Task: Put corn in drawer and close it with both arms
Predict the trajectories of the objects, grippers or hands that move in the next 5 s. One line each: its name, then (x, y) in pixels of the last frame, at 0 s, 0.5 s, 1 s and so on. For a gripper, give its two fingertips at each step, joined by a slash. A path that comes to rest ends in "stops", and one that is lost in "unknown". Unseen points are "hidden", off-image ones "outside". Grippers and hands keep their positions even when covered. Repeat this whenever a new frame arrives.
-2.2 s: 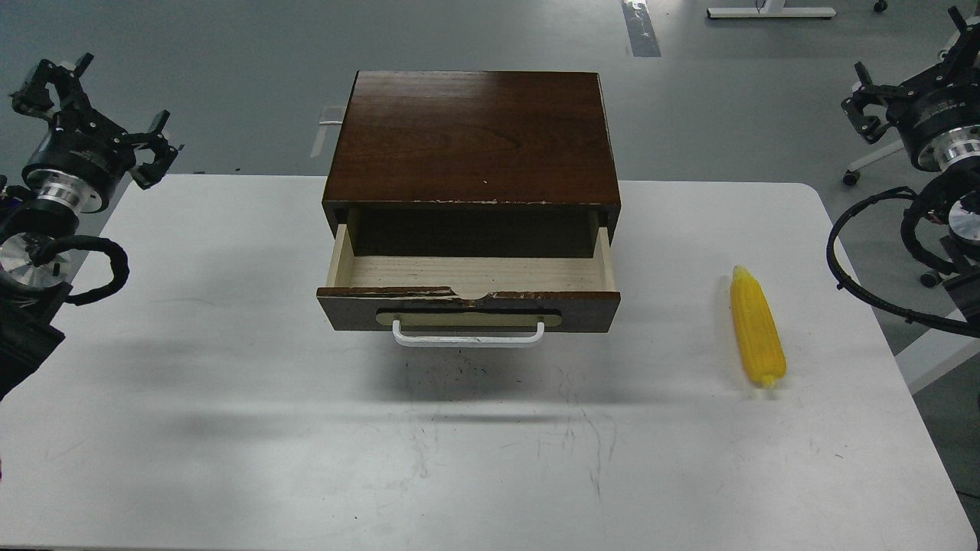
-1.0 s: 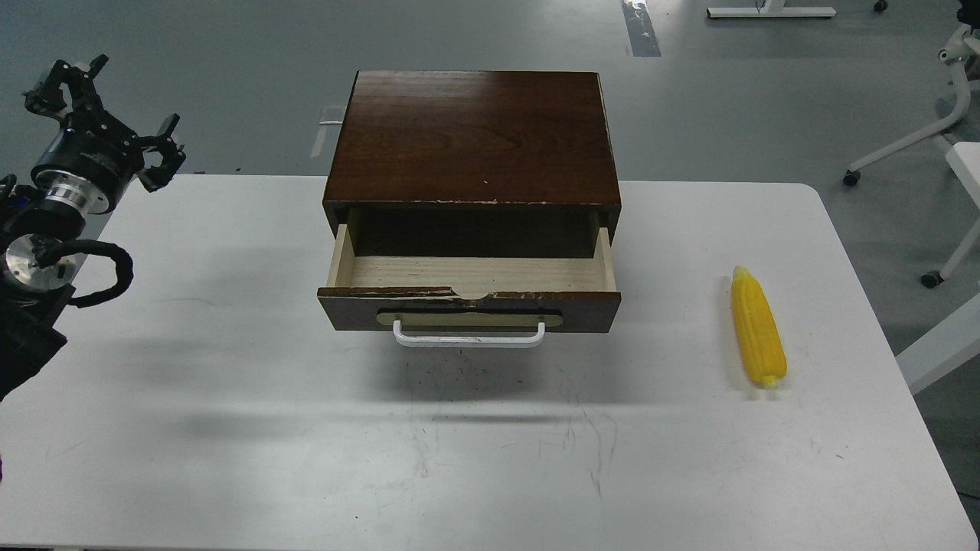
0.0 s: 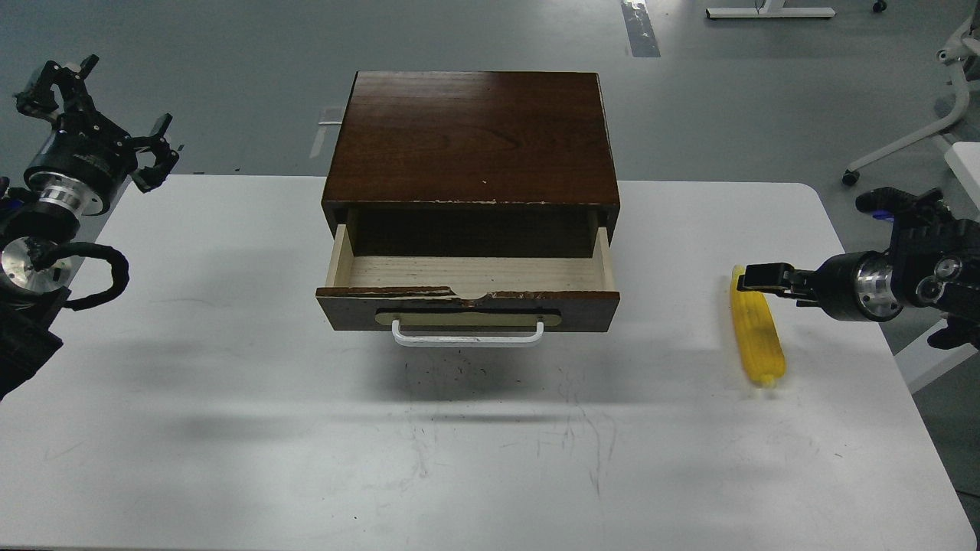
yellow corn cob: (758, 328) (756, 332) (769, 286) (671, 85) (488, 119) (443, 228) (450, 246) (458, 267) (459, 273) stops
robot's left gripper: (83, 58)/(154, 110) (82, 64)/(153, 116) (79, 65)/(150, 117) (76, 61)/(148, 113) (62, 57)/(135, 110) (58, 57)/(129, 111) (55, 61)/(127, 115) (39, 52)/(113, 106) outside/(116, 6) outside (421, 159)/(393, 146)
robot's right gripper: (741, 283)/(796, 299) (727, 315)/(756, 319) (757, 290)/(758, 290) (678, 30)/(678, 30) (459, 102)/(459, 102) (440, 240)/(442, 224) (449, 273)/(455, 225) (436, 268)/(451, 194) outside outside outside

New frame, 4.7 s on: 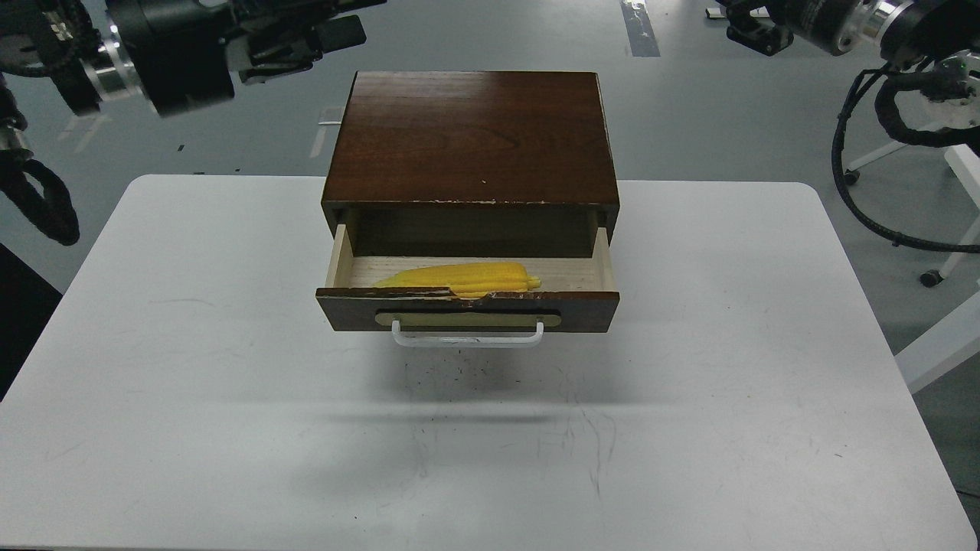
yellow corn cob: (459, 280) (459, 280) (459, 280) (460, 280) (461, 278) (462, 276) (462, 266) (461, 250) (462, 237) (462, 230) hidden
wooden drawer with white handle: (470, 277) (470, 277) (470, 277) (470, 277) (471, 275) (471, 273) (470, 266) (469, 255) (469, 245) (470, 238) (471, 233)
robot's left gripper: outside/(361, 14) (422, 212)/(400, 197) (424, 287)/(424, 287) (438, 329)/(438, 329) (443, 360)/(443, 360) (440, 350)/(440, 350) (431, 331)/(431, 331) (421, 312)/(421, 312) (419, 290)/(419, 290) (425, 285)/(425, 285) (432, 270)/(432, 270)
robot's right gripper: outside outside outside/(797, 7) (895, 48)/(820, 100) (890, 66)/(817, 116) (891, 68)/(819, 118) (892, 70)/(820, 119) (893, 69)/(821, 118) (893, 67)/(820, 117) (894, 66)/(821, 115) (903, 63)/(829, 112)

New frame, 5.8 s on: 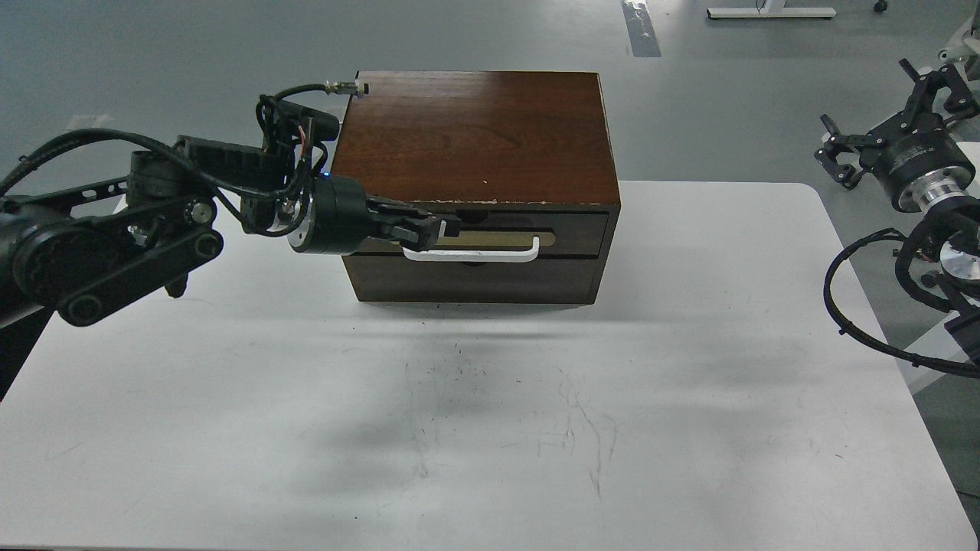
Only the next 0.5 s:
robot's left gripper: (465, 223)/(461, 221) outside

